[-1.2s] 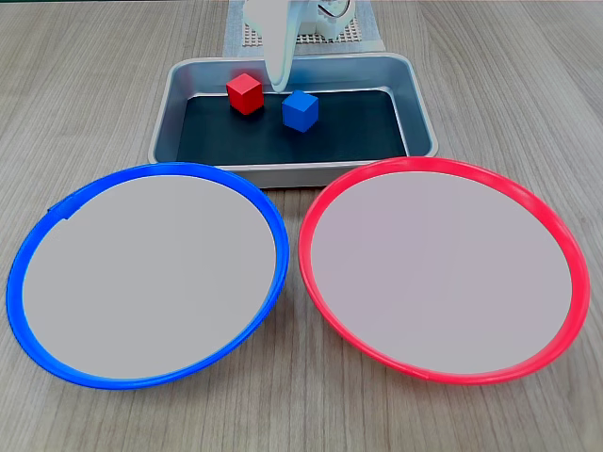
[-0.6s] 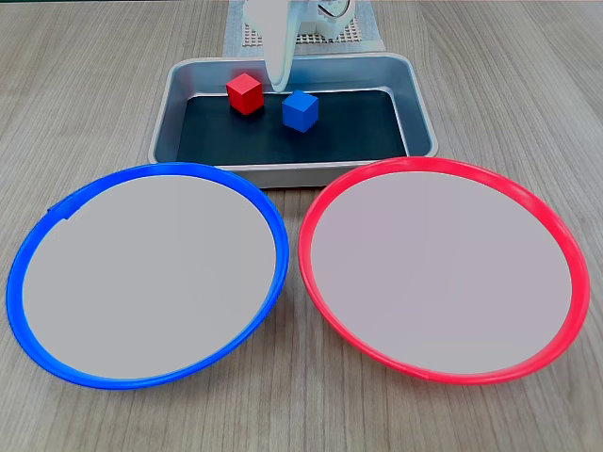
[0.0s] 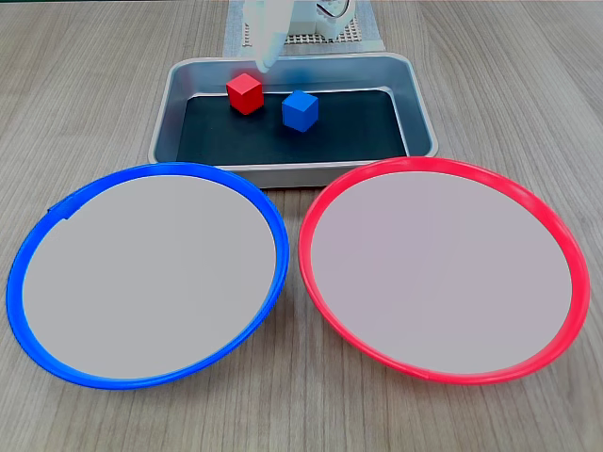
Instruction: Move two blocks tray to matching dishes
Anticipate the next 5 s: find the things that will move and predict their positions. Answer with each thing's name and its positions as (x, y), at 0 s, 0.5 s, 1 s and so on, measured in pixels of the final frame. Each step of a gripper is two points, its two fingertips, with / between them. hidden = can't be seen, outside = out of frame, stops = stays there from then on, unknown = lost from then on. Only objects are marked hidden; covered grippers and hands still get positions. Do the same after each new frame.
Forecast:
blue cube: (301, 111) (298, 111) (295, 111) (219, 128) (188, 236) (201, 300) stops
red cube: (245, 94) (245, 94) (245, 94) (245, 94) (245, 94) (245, 94) (245, 94) (239, 102) (336, 182) (434, 262) (432, 268)
white robot gripper: (263, 72)/(266, 69) (270, 88)/(285, 90) (278, 105)/(305, 110) (206, 127)/(244, 143) (158, 164)/(203, 177) (201, 83)/(224, 81) (218, 80)/(254, 64) (220, 105)/(253, 91) (311, 148)/(373, 151) (400, 163)/(477, 175) (359, 93)/(377, 84)

